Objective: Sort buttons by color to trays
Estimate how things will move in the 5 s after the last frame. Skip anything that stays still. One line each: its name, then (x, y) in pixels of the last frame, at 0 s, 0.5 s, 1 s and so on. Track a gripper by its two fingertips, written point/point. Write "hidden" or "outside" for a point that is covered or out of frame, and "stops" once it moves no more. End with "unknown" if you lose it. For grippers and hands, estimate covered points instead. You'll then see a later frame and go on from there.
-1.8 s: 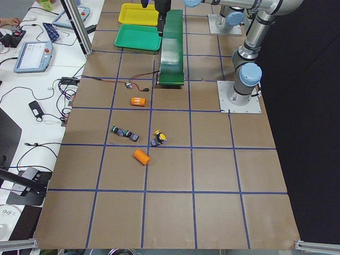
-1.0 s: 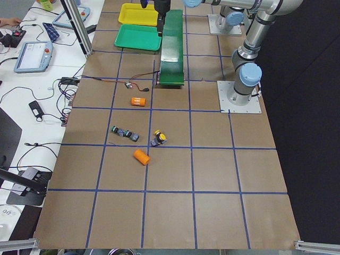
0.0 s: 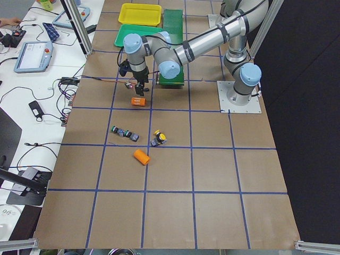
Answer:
orange cylinder with white print: (138, 101) (138, 99) (138, 96) (139, 94) (164, 79) (171, 73) (176, 70) (174, 69) (173, 67) (173, 64) (173, 63)
robot's left gripper: (143, 95)/(147, 83) (141, 106)/(145, 94) (139, 109)/(143, 99) (141, 98)/(143, 92) (161, 81)/(166, 76) (170, 75)/(177, 72) (162, 73)/(173, 68) (153, 101)/(160, 90) (151, 130)/(153, 116) (153, 144)/(152, 130) (155, 149)/(154, 135)

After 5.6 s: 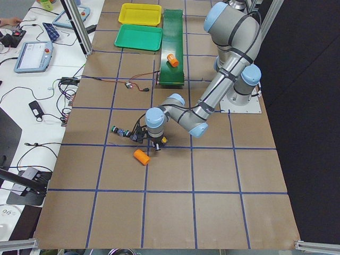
orange cylinder with white print: (173, 60) (173, 58) (173, 56) (173, 55) hidden hidden (173, 49) (173, 47) (173, 46) (173, 44) hidden
yellow push button: (159, 142) (160, 126) (163, 97) (166, 74) (169, 70) (173, 67) (173, 64) (173, 63) (173, 61) (173, 60) (173, 58)
yellow push button: (160, 138) (160, 138) (160, 138) (160, 138) (160, 138) (160, 138) (160, 138) (161, 137) (161, 135) (161, 134) (165, 108)
robot's left gripper: (158, 148)/(157, 141) (157, 133)/(156, 127) (161, 100)/(158, 96) (168, 78)/(165, 75) (172, 75)/(166, 71) (161, 102)/(155, 92) (156, 132)/(156, 119) (156, 140)/(163, 128) (155, 145)/(163, 133) (160, 138)/(164, 133) (161, 104)/(165, 99)

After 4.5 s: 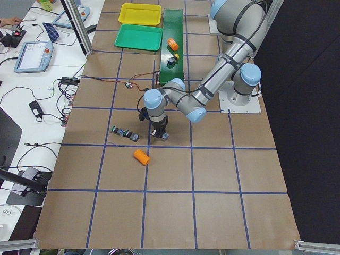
orange cylinder with white print: (173, 44) hidden hidden hidden hidden hidden (173, 35) (173, 34) (173, 32) (173, 31) hidden
yellow push button: (173, 59) (173, 58) (173, 56) (173, 54) (173, 52) (173, 51) (173, 49) (173, 48) (173, 46) (173, 45) hidden
yellow push button: (161, 134) (165, 105) (168, 78) (169, 74) (169, 71) (169, 69) (169, 67) (169, 65) (169, 64) (169, 62) hidden
green push button: (132, 135) (132, 135) (132, 135) (132, 135) (132, 135) (132, 135) (132, 135) (132, 135) (132, 135) (137, 114) (146, 99)
robot's left gripper: (160, 136)/(164, 131) (161, 101)/(165, 96) (168, 81)/(172, 77) (168, 75)/(173, 72) (161, 80)/(170, 72) (146, 106)/(153, 95) (136, 133)/(141, 120) (134, 142)/(140, 129) (134, 143)/(140, 131) (139, 125)/(142, 119) (157, 89)/(161, 85)

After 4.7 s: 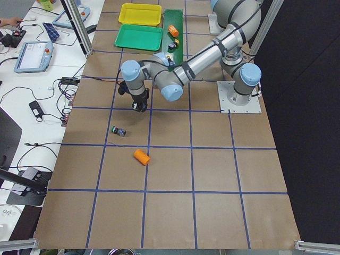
orange cylinder with white print: (173, 31) hidden hidden hidden (173, 25) (173, 24) (173, 23) (173, 22) (173, 20) stops
yellow push button: (173, 44) hidden hidden hidden (174, 38) (174, 37) (174, 35) (174, 34) (174, 32) (174, 31) hidden
yellow push button: (169, 61) hidden hidden hidden hidden hidden hidden (170, 50) (170, 48) (171, 47) hidden
green push button: (139, 106) (150, 95) (160, 83) (170, 72) hidden hidden hidden (171, 65) hidden hidden hidden
green push button: (118, 131) (118, 131) (118, 131) (118, 131) (118, 131) (118, 131) (118, 131) (120, 129) (131, 111) (142, 94) (154, 84)
robot's left gripper: (143, 110)/(147, 104) (163, 83)/(168, 79) (170, 78)/(175, 75) (167, 77)/(175, 72) (149, 96)/(159, 87) (128, 123)/(135, 111) (123, 134)/(127, 121) (122, 137)/(126, 124) (125, 126)/(126, 121) (150, 94)/(151, 90) (170, 76)/(170, 72)
robot's right gripper: outside outside outside outside (173, 10)/(173, 2) (174, 22)/(173, 15) (175, 25)/(173, 18) stops

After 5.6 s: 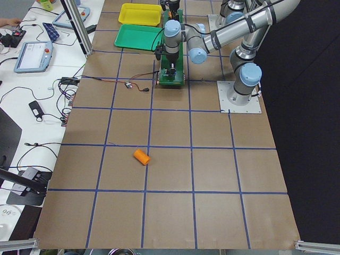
orange cylinder with white print: (173, 16) (173, 15) (173, 13) (173, 12) (173, 11) (173, 9) (173, 8) (173, 6) (173, 5) hidden hidden
yellow push button: hidden hidden (172, 24) (167, 23) (159, 20) (151, 18) stops
green push button: (169, 72) (169, 70) (169, 68) (169, 67) (169, 65) (169, 63) (169, 61) (169, 60) (169, 58) hidden hidden
plain orange cylinder: (141, 157) (141, 157) (141, 157) (142, 157) (142, 156) (143, 156) (148, 139) (156, 109) (165, 78) (168, 71) (168, 72)
robot's left gripper: (172, 74)/(172, 69) (157, 90)/(160, 78) (146, 129)/(151, 115) (136, 148)/(142, 134) (137, 158)/(143, 144) (139, 159)/(145, 150) (143, 138)/(147, 131) (156, 89)/(158, 82) (164, 74)/(166, 68) (162, 75)/(167, 72) (164, 74)/(170, 71)
robot's right gripper: (176, 29)/(173, 22) (176, 31)/(173, 25) (176, 30)/(174, 27) (166, 23)/(165, 20) (151, 15)/(150, 12) (148, 14)/(147, 10) (154, 14)/(153, 10) (166, 18)/(165, 14) (172, 24)/(172, 19) (170, 22)/(171, 18) (166, 23)/(169, 18)

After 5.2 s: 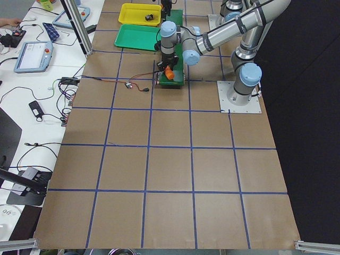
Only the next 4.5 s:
yellow push button: hidden hidden (172, 25) (167, 22) (157, 16) (148, 10) (143, 13) (140, 18) stops
green push button: hidden hidden (172, 37) (172, 36) (172, 35) (172, 34) (172, 32) (172, 31) (172, 30) (172, 28)
green push button: hidden hidden (170, 50) (170, 49) (170, 48) (170, 47) (170, 45) (170, 44) (170, 42) (170, 41)
plain orange cylinder: (169, 73) (170, 70) (172, 68) (173, 66) (173, 64) (173, 63) (173, 61) (173, 59) (173, 57) (174, 55)
robot's left gripper: (164, 74)/(171, 71) (158, 66)/(168, 58) (157, 49)/(162, 38) (161, 36)/(164, 26) (161, 35)/(163, 24) (165, 34)/(166, 23) (166, 37)/(167, 26) (163, 38)/(164, 27) (162, 35)/(164, 25) (163, 33)/(164, 22)
robot's right gripper: (165, 25)/(168, 19) (165, 26)/(170, 20) (167, 28)/(172, 23) (167, 27)/(169, 24) (159, 20)/(161, 18) (144, 13)/(146, 11) (141, 11)/(142, 8) (148, 10)/(149, 6) (165, 16)/(166, 11) (169, 22)/(174, 17)

